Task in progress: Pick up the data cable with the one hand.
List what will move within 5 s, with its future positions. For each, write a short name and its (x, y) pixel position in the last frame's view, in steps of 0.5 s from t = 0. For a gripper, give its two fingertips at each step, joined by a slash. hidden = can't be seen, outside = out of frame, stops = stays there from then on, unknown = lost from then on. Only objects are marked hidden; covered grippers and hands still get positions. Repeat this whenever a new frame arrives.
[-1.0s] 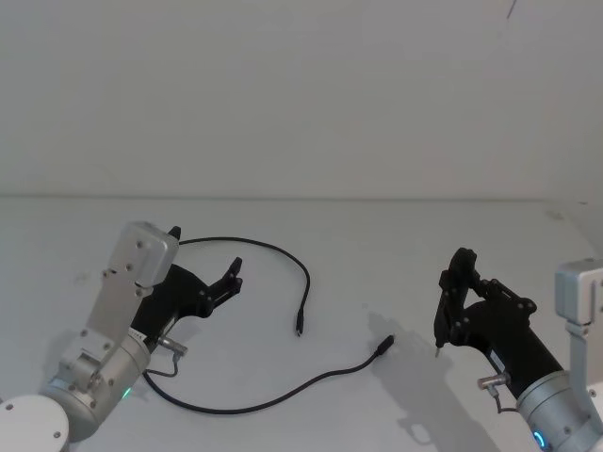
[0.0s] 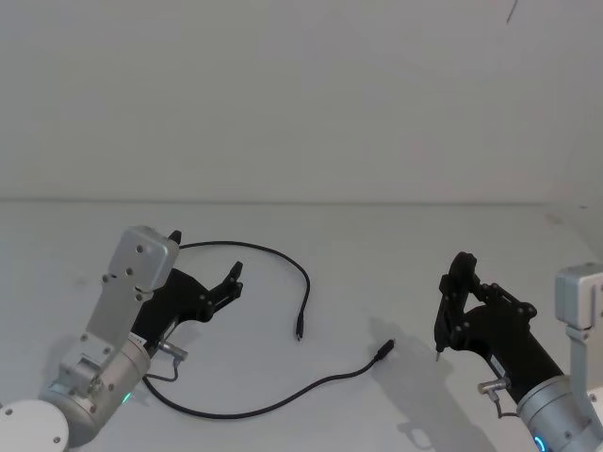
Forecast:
black data cable: (233, 328) (233, 328) (233, 328) (233, 328) (233, 328) (233, 328) (233, 328) (233, 328) (234, 323) (239, 313) (241, 310)
robot's left gripper: (181, 230)/(240, 263) (200, 235)/(256, 271) (243, 257)/(291, 302) (290, 299)/(330, 349) (311, 340)/(348, 387) (318, 352)/(356, 394) (328, 362)/(354, 389) (336, 372)/(343, 379) (340, 370)/(343, 373) (346, 348)/(349, 351) (349, 339)/(351, 343)
robot's right gripper: (447, 275)/(466, 271) (447, 275)/(466, 271) (447, 275)/(466, 270) (447, 275)/(466, 270) (447, 275)/(466, 270) (447, 275)/(466, 270) (447, 275)/(466, 270) (447, 275)/(466, 270) (450, 267)/(468, 262) (451, 223)/(469, 217) (446, 195)/(464, 189)

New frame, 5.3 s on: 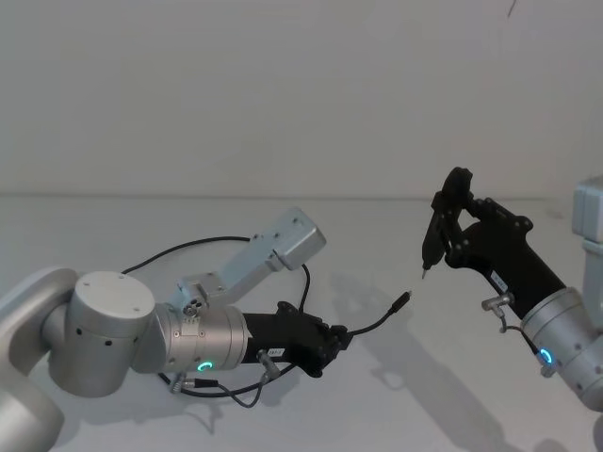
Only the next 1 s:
robot's right gripper: (440, 196)/(458, 190) (431, 204)/(447, 199) (427, 209)/(443, 203)

